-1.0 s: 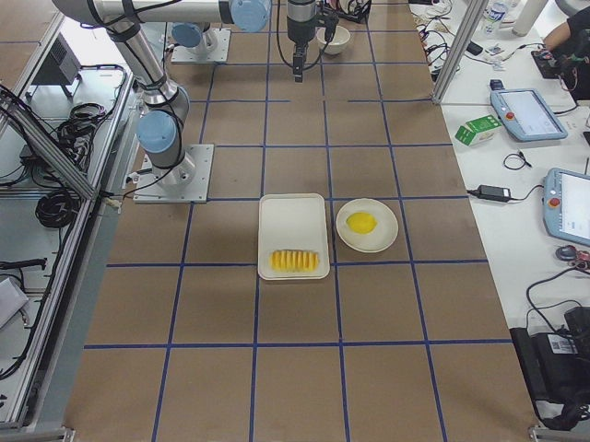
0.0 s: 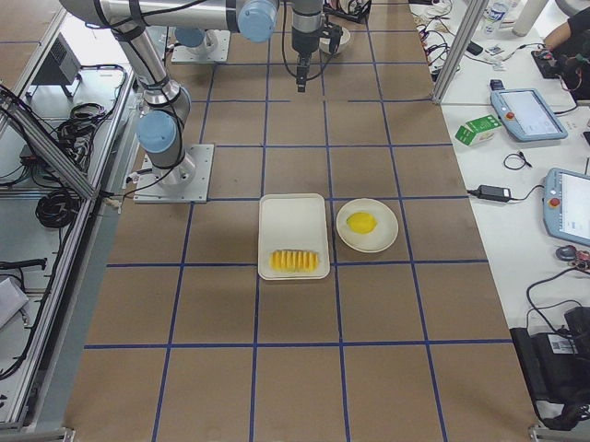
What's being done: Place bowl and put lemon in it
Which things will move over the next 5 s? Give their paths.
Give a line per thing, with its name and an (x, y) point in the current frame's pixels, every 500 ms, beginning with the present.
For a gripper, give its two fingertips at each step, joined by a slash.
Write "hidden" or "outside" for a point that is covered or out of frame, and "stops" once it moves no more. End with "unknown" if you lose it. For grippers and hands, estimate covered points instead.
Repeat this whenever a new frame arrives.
white bowl: (333, 40) (333, 40) (333, 40) (333, 40) (334, 39) (334, 38) (332, 53) (329, 72) (327, 83) (325, 87) (324, 89)
yellow lemon: (361, 222) (361, 222) (361, 222) (361, 222) (361, 222) (361, 222) (361, 214) (360, 203) (355, 174) (347, 132) (340, 103)
left gripper: (301, 92)/(301, 86) (319, 131)/(319, 123) (338, 169)/(337, 160) (356, 208)/(355, 197) (358, 221)/(358, 207) (361, 235)/(361, 217) (362, 227)/(361, 210) (363, 213)/(361, 198) (359, 182)/(358, 168) (351, 139)/(351, 127) (344, 109)/(345, 97)
right gripper: (331, 41)/(331, 35) (331, 40)/(332, 35) (332, 39)/(332, 34) (332, 39)/(333, 34) (333, 37)/(333, 33) (334, 36)/(334, 32) (331, 51)/(331, 47) (327, 70)/(328, 65) (326, 78)/(327, 72) stops

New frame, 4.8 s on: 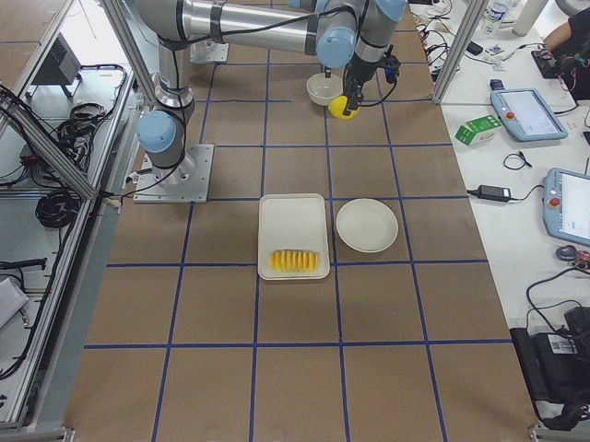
yellow lemon: (343, 108) (336, 95) (329, 83) (324, 75) (324, 82) (324, 88) stops
left gripper: (347, 114)/(348, 102) (340, 101)/(340, 90) (333, 88)/(333, 78) (327, 80)/(327, 71) (327, 86)/(327, 77) (327, 92)/(327, 83) (328, 90)/(328, 80) (329, 84)/(329, 75) (324, 81)/(324, 74) (315, 82)/(315, 75) (310, 82)/(310, 75)

